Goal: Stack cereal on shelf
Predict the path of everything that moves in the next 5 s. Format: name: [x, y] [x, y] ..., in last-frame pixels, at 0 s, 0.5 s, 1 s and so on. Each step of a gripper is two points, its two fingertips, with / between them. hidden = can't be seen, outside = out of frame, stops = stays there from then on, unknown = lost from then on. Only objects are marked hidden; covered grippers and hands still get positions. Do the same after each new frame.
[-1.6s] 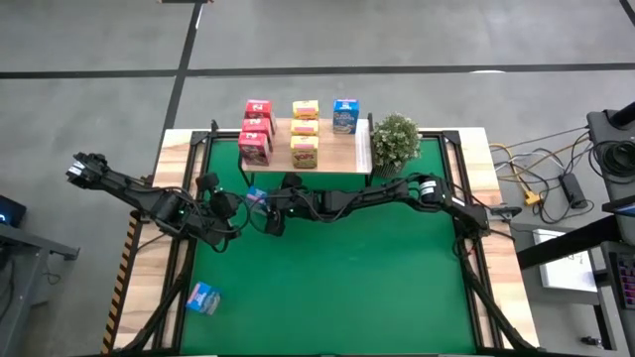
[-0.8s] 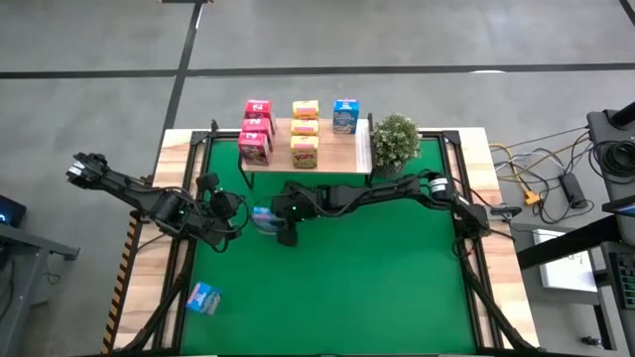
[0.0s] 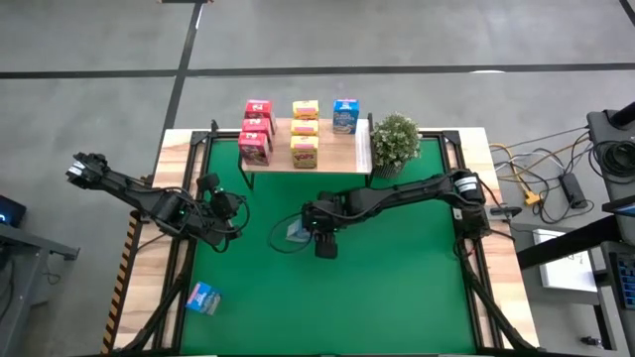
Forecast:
blue cereal box: [300, 230] [308, 228] [316, 226] [318, 224] [321, 222] hidden hidden hidden hidden [341, 164] [344, 143]
robot's right gripper: [314, 237]/[315, 226] [333, 236]/[333, 225] [330, 233]/[329, 222] [329, 232]/[329, 216] [323, 227]/[327, 210] [316, 224]/[321, 209] [318, 226]/[322, 213] [319, 226]/[322, 215] [341, 214]/[341, 201] [341, 176]/[340, 163] [346, 143]/[345, 131]

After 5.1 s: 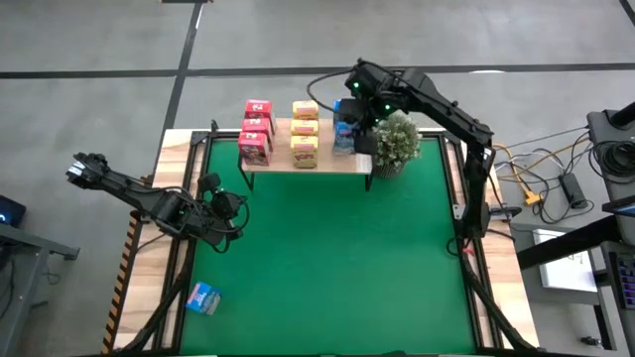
robot's right gripper: [347, 138]/[346, 127] [345, 137]/[344, 127] [343, 136]/[343, 126] [344, 136]/[344, 125] [344, 136]/[344, 125] [344, 137]/[344, 124] [343, 132]/[344, 116] [337, 162]/[337, 152] [348, 163]/[348, 163] [342, 165]/[342, 164] [341, 158]/[341, 158]

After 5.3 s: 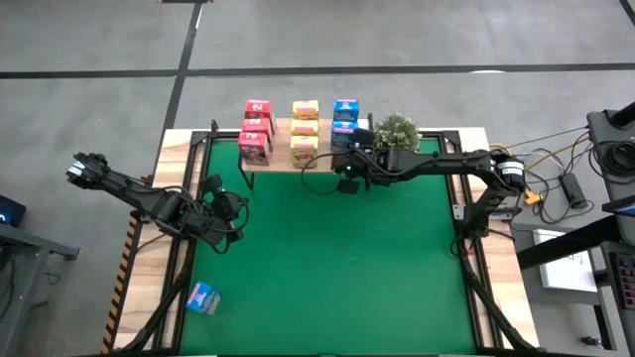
robot's left gripper: [248, 200]/[248, 200] [248, 200]/[248, 200] [248, 200]/[248, 200] [248, 200]/[248, 200] [248, 200]/[248, 200] [248, 200]/[248, 200] [260, 213]/[260, 213] [263, 237]/[263, 237] [238, 279]/[240, 280] [188, 296]/[203, 302] [190, 294]/[206, 303]
robot's right gripper: [342, 155]/[342, 155] [343, 153]/[343, 153] [340, 154]/[340, 153] [334, 148]/[334, 147] [334, 146]/[334, 146] [330, 163]/[330, 163] [336, 189]/[336, 189] [358, 189]/[358, 188] [362, 193]/[362, 192] stops

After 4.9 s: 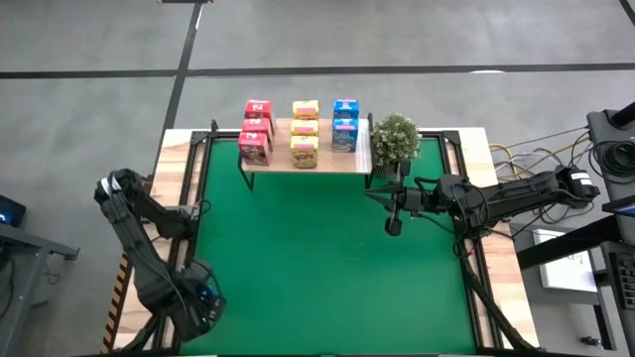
blue cereal box: [203, 298] [204, 298] [206, 297] [212, 294] [276, 265] [322, 197] [341, 169] [351, 153] [348, 153] [343, 156] [336, 174]
robot's left gripper: [190, 294]/[206, 303] [189, 289]/[205, 298] [194, 292]/[206, 299] [200, 295]/[210, 301] [259, 257]/[265, 267] [304, 189]/[307, 202] [325, 154]/[326, 167] [335, 145]/[337, 157] [336, 147]/[338, 159] [337, 148]/[339, 160] [340, 143]/[343, 158]
robot's right gripper: [362, 193]/[363, 192] [362, 193]/[362, 192] [362, 193]/[362, 193] [363, 192]/[363, 192] [375, 193]/[375, 193] stops

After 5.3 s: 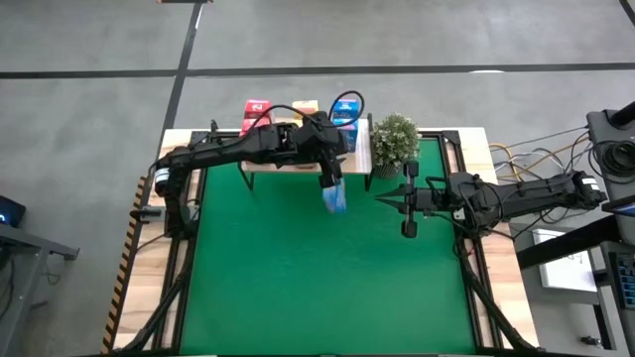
blue cereal box: [334, 194] [336, 202] [338, 209] [339, 215] [339, 215] [339, 215] [339, 215] [339, 215] hidden hidden [340, 222]
robot's left gripper: [340, 142]/[343, 157] [333, 182]/[334, 198] [319, 230]/[319, 246] [307, 228]/[309, 245] [299, 224]/[301, 240] stops
robot's right gripper: [374, 198]/[374, 198] [374, 198]/[374, 198] [372, 195]/[372, 195] [359, 204]/[359, 204] [351, 214]/[351, 213] [346, 216]/[344, 213] [348, 217]/[335, 205] [346, 220]/[329, 211] [346, 225]/[331, 219] [345, 227]/[334, 220] [346, 227]/[338, 218]

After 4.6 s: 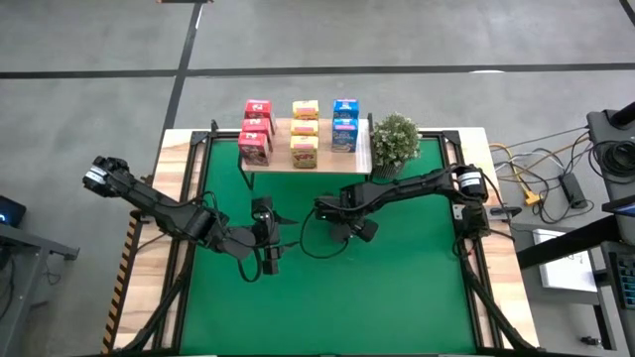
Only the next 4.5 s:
blue cereal box: hidden [340, 222] [338, 202] [340, 173] [340, 155] stops
robot's left gripper: [297, 223]/[299, 240] [298, 223]/[300, 239] [292, 214]/[294, 231] [289, 210]/[292, 227] [289, 210]/[292, 227] [289, 211]/[292, 227] [289, 211]/[292, 227] [289, 210]/[292, 227] [277, 202]/[279, 219] [274, 201]/[276, 218]
robot's right gripper: [345, 227]/[334, 220] [346, 226]/[339, 217] [342, 209]/[337, 199] [341, 168]/[341, 155] [343, 161]/[346, 149] [341, 163]/[344, 151] [342, 163]/[346, 147] [347, 160]/[352, 144] [354, 171]/[357, 156] [343, 186]/[344, 182]

